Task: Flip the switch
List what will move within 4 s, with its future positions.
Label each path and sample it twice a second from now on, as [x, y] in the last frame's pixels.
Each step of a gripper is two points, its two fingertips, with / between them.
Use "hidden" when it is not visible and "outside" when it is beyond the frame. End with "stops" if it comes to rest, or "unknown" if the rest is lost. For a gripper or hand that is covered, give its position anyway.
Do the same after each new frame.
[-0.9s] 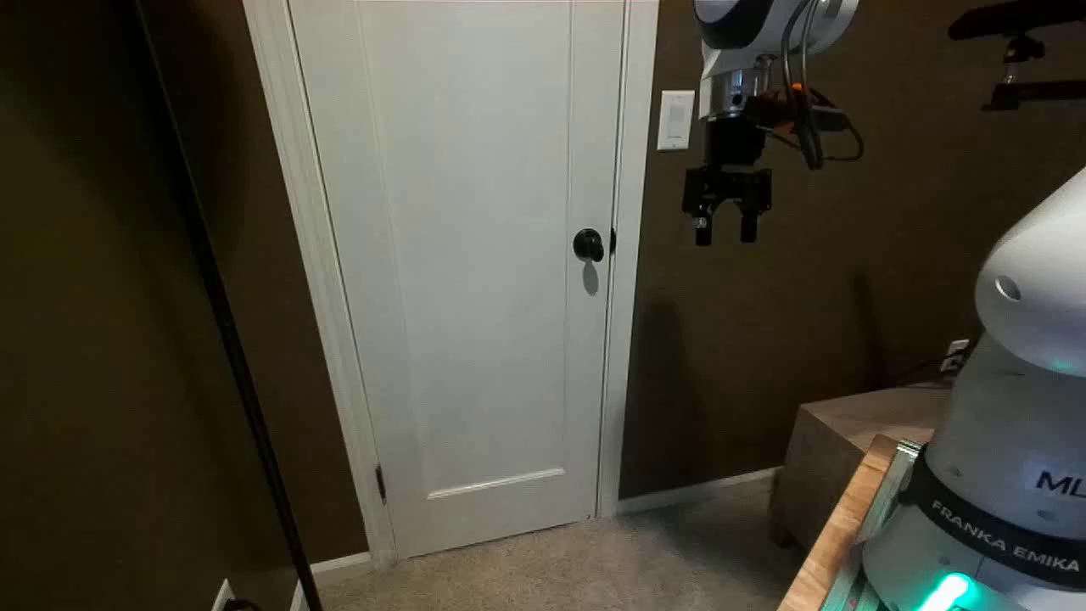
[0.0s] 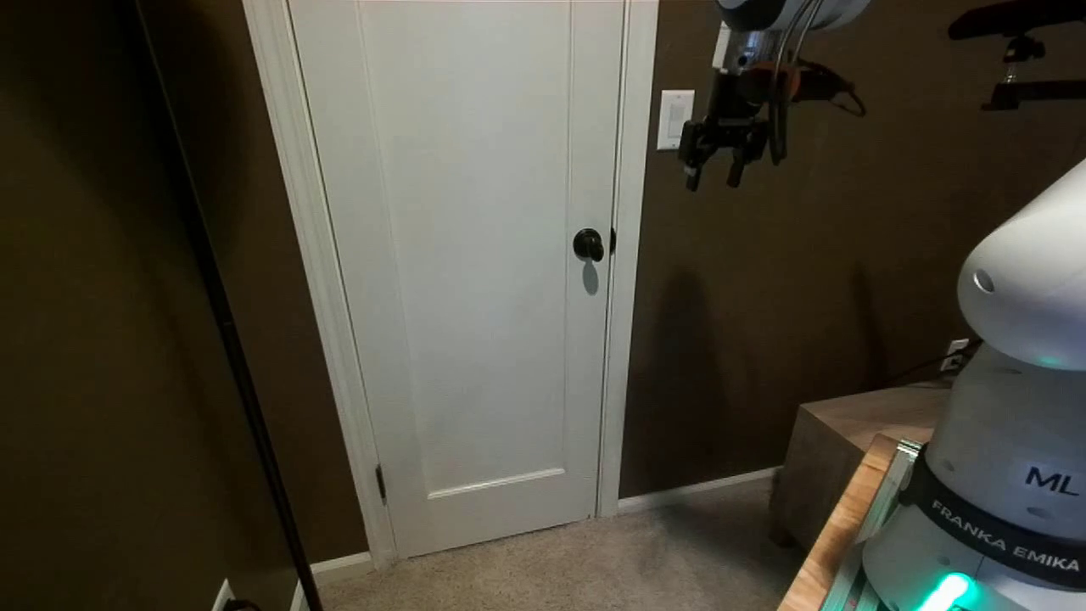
gripper: [732, 185]/[693, 189] [702, 133]/[686, 134] [687, 122]/[687, 122] [687, 120]/[687, 120] [685, 115]/[684, 115] [675, 114]/[674, 114] [677, 114]/[676, 114] [639, 157]/[639, 157] [703, 163]/[690, 165]

